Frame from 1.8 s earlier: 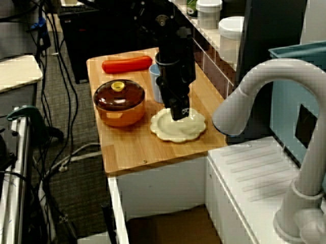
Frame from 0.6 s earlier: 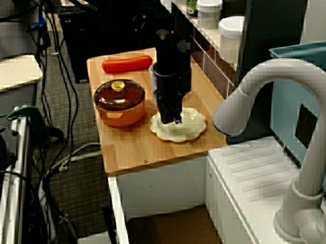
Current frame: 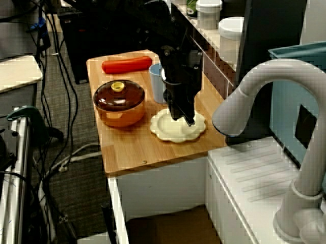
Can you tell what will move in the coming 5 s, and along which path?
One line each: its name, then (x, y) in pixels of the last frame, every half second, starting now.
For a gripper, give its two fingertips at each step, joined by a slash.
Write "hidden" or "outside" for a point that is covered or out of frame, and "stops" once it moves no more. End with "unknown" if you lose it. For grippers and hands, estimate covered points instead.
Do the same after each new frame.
light blue cup: (162, 83) (162, 83) (162, 83) (162, 83) (162, 83) (160, 79) (156, 75) (152, 73) (149, 72) stops
black robot gripper: (191, 125)/(175, 118) (190, 126)/(176, 116) (187, 120)/(173, 110) (188, 110)/(173, 102) (190, 100)/(175, 93) (190, 86)/(175, 80) (185, 80)/(171, 76) (182, 77)/(168, 71) (178, 73)/(166, 66) (171, 71)/(158, 61) (163, 61)/(148, 53)

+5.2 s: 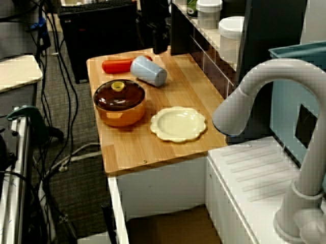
black robot gripper: (160, 52)/(146, 48) (151, 42)/(138, 39) (145, 44)/(133, 42) (140, 52)/(129, 52) (140, 59)/(128, 60) (139, 53)/(128, 56) (140, 52)/(127, 57) (135, 54)/(124, 61) (135, 57)/(123, 65) (138, 59)/(126, 67) (140, 57)/(128, 67)

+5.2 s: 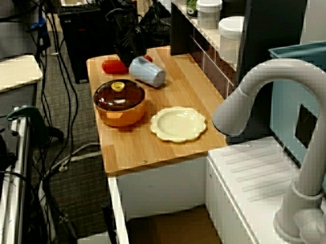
light blue cup: (147, 72) (146, 73) (148, 74) (152, 75) (156, 75) (171, 83) (172, 88) (169, 90) (167, 89) (164, 88) (164, 87)
black robot gripper: (141, 56)/(128, 66) (146, 65)/(130, 68) (150, 69)/(134, 67) (156, 73)/(143, 67) (161, 78)/(151, 67) (175, 88)/(168, 75) (174, 95)/(169, 79) (172, 98)/(165, 81) (170, 96)/(162, 79) (167, 91)/(158, 74) (164, 70)/(154, 59)

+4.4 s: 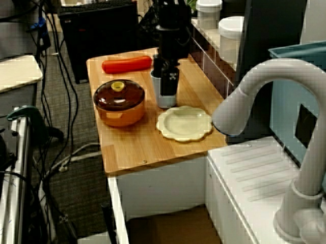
black robot gripper: (168, 95)/(159, 77) (165, 75)/(155, 62) (162, 54)/(151, 48) (150, 38)/(139, 36) (142, 42)/(131, 41) (135, 37)/(124, 36) (129, 44)/(119, 41) (125, 50)/(117, 40) (122, 56)/(117, 45) (123, 61)/(117, 48) (125, 65)/(119, 52)

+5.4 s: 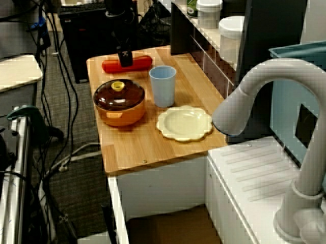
red toy sausage: (127, 65) (127, 65) (127, 67) (127, 67) (127, 67) (127, 67) (127, 67) (131, 63) (134, 59) (137, 52) (143, 47)
black robot gripper: (127, 67)/(121, 53) (129, 69)/(123, 56) (130, 67)/(124, 57) (130, 67)/(124, 57) (132, 69)/(126, 59) (132, 71)/(126, 61) (131, 71)/(127, 61) (136, 66)/(131, 57) (138, 63)/(134, 53) (140, 55)/(136, 46) (146, 50)/(143, 40)

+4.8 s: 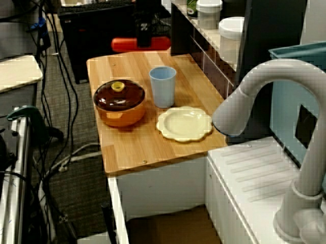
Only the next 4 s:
red toy sausage: (141, 44) (146, 50) (148, 56) (153, 66) (157, 76) (162, 86) (166, 94) (170, 102) (171, 107)
black robot gripper: (144, 47)/(141, 38) (148, 54)/(146, 44) (149, 60)/(148, 50) (154, 71)/(153, 60) (159, 82)/(157, 70) (164, 92)/(162, 79) (170, 100)/(166, 87) (175, 107)/(169, 94) (176, 112)/(171, 100)

